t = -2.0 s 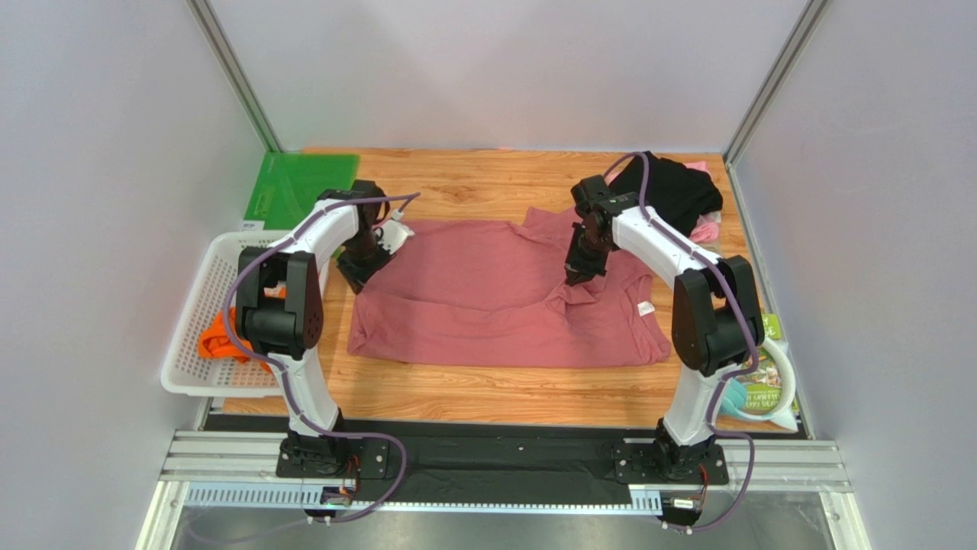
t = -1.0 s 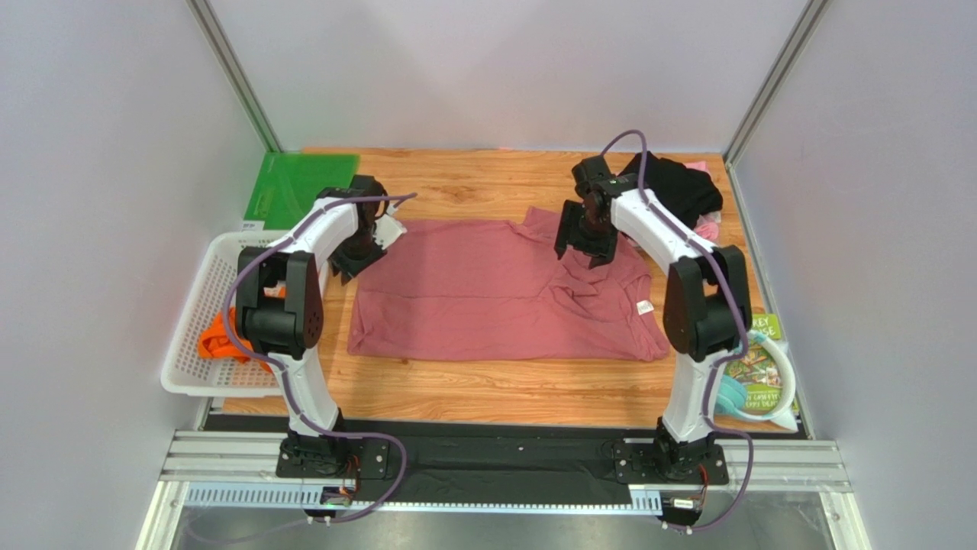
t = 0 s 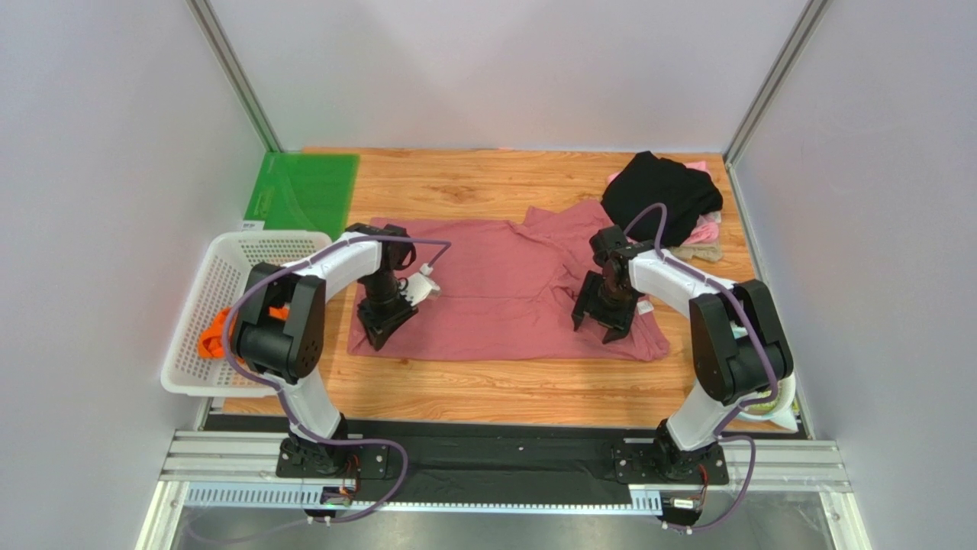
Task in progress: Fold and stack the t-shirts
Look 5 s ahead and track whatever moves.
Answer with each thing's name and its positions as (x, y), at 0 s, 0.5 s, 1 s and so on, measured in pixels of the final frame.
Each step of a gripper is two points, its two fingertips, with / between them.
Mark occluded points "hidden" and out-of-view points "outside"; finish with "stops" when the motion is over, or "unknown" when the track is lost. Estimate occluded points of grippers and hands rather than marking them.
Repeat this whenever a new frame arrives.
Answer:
robot's left gripper: (374, 344)/(378, 349) (333, 342)/(337, 345) (395, 286)/(398, 290) (398, 325)/(400, 327) (385, 337)/(387, 339) (380, 342)/(382, 343) stops
robot's right gripper: (577, 329)/(604, 340) (578, 331)/(604, 341) (579, 330)/(604, 341) (594, 327)/(617, 338) (588, 290)/(610, 304) (561, 274)/(580, 287) (568, 256)/(568, 257) (587, 267)/(597, 275) (582, 297)/(591, 304) (579, 284)/(586, 290) (577, 273)/(582, 278)

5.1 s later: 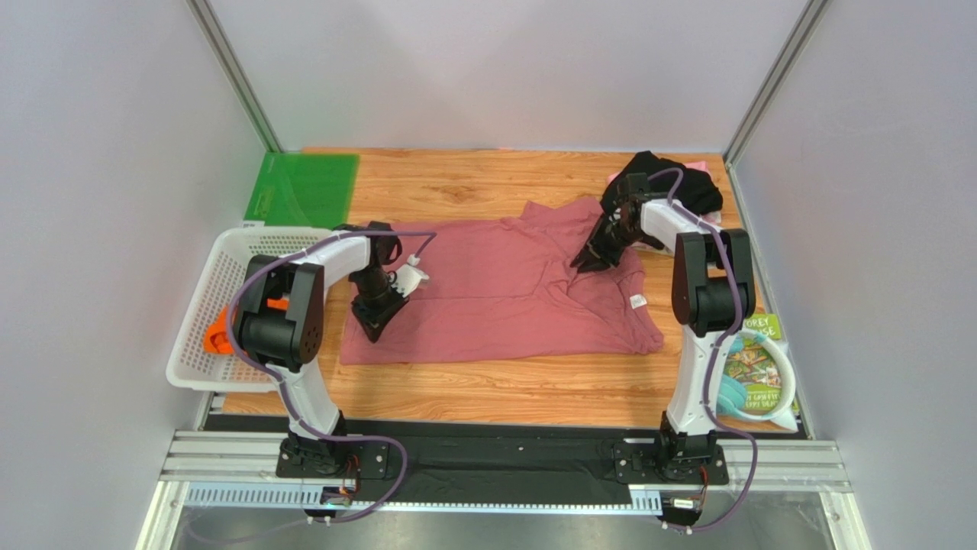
robot's right gripper: (574, 265)/(579, 269) (558, 238)/(566, 246) (584, 226)/(593, 234) (597, 252)/(606, 259) (602, 253)/(609, 258) (601, 264)/(607, 268) (599, 263)/(605, 268) (579, 262)/(585, 266) (604, 235)/(604, 235) (602, 261)/(602, 261) (601, 268)/(601, 268)

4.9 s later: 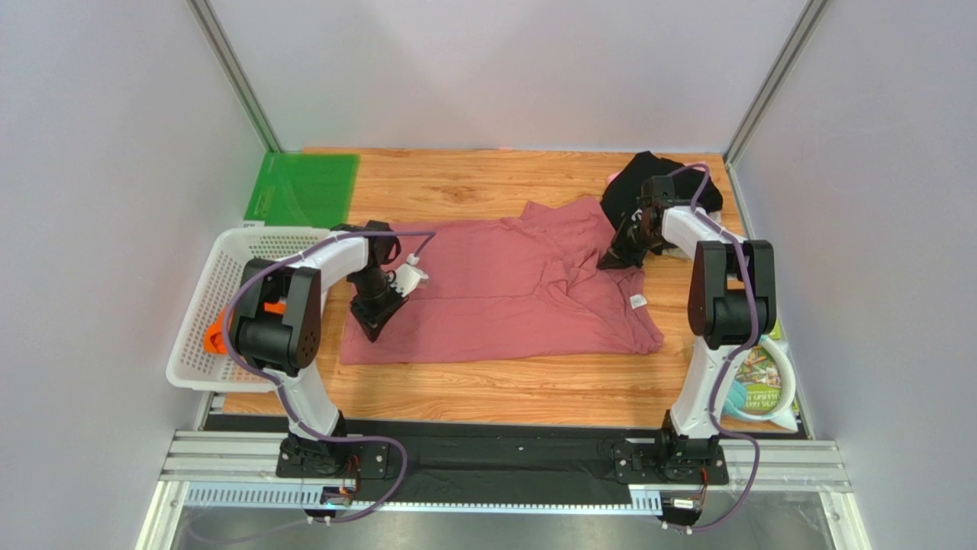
robot's right gripper: (601, 266)/(601, 266) (607, 265)/(607, 265) (602, 268)/(602, 268) (586, 262)/(586, 262) (581, 241)/(581, 241) (574, 232)/(581, 236) (545, 258)/(557, 261) (549, 245)/(562, 248) (557, 249)/(567, 252) (555, 264)/(564, 267) (548, 263)/(552, 264)

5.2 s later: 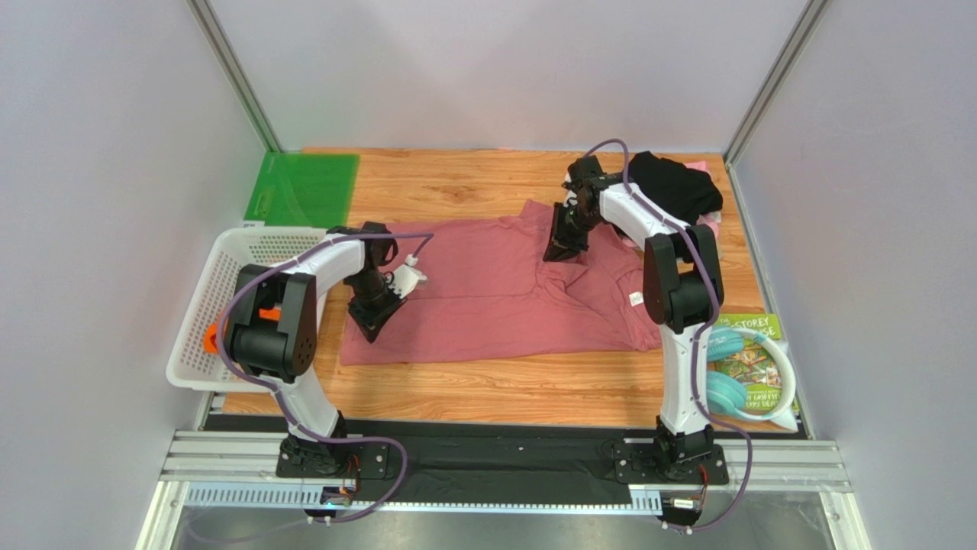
robot's right gripper: (546, 260)/(550, 262) (542, 258)/(548, 260) (539, 258)/(545, 261) (540, 257)/(540, 257) (541, 253)/(551, 256) (544, 261)/(550, 263) (544, 265)/(544, 265) (538, 257)/(538, 257) (520, 248)/(520, 248) (526, 247)/(544, 255) (574, 241)/(584, 246)

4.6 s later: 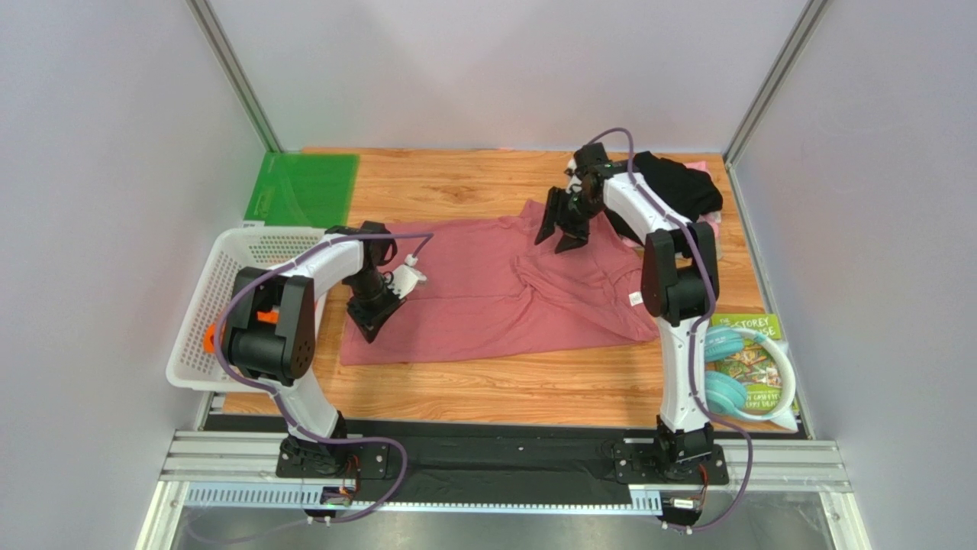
robot's right gripper: (539, 243)/(557, 250) (572, 244)/(582, 248) (582, 247)/(593, 253) (589, 245)/(597, 250) (585, 247)/(589, 249) (586, 248)/(586, 248) (594, 241)/(603, 248) (586, 239)/(592, 244) (583, 242)/(586, 245) stops

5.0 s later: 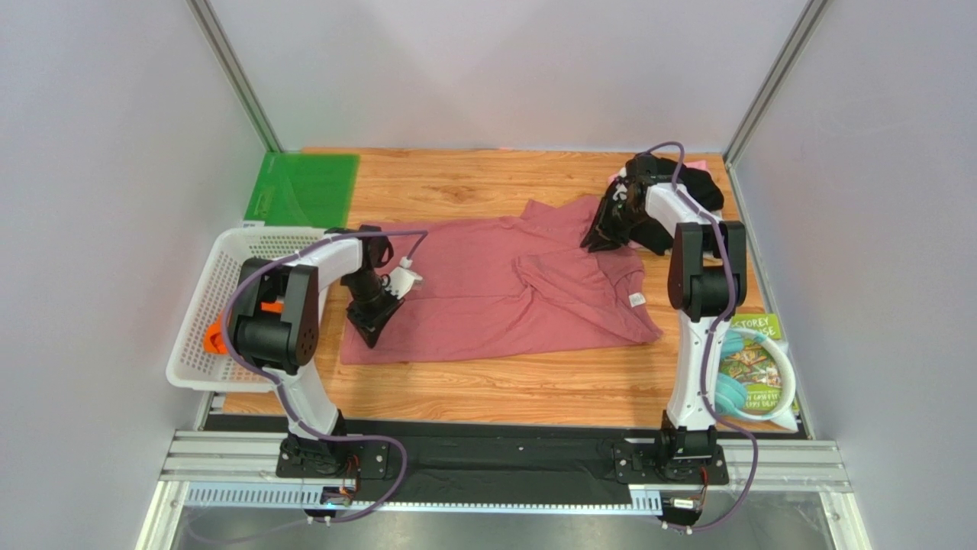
robot's left gripper: (373, 346)/(373, 346) (374, 335)/(374, 335) (375, 338)/(375, 338) (374, 347)/(374, 347) (369, 346)/(369, 346) (367, 344)/(367, 344) (374, 327)/(374, 327) (376, 324)/(376, 324) (375, 337)/(375, 337) (376, 330)/(376, 330) (373, 324)/(373, 324)
robot's right gripper: (585, 246)/(592, 250) (591, 240)/(609, 246) (591, 324)/(601, 327) (586, 303)/(594, 307) (603, 297)/(609, 300) (616, 286)/(622, 289) (599, 295)/(606, 300) (596, 300)/(602, 303) (600, 334)/(606, 337) stops

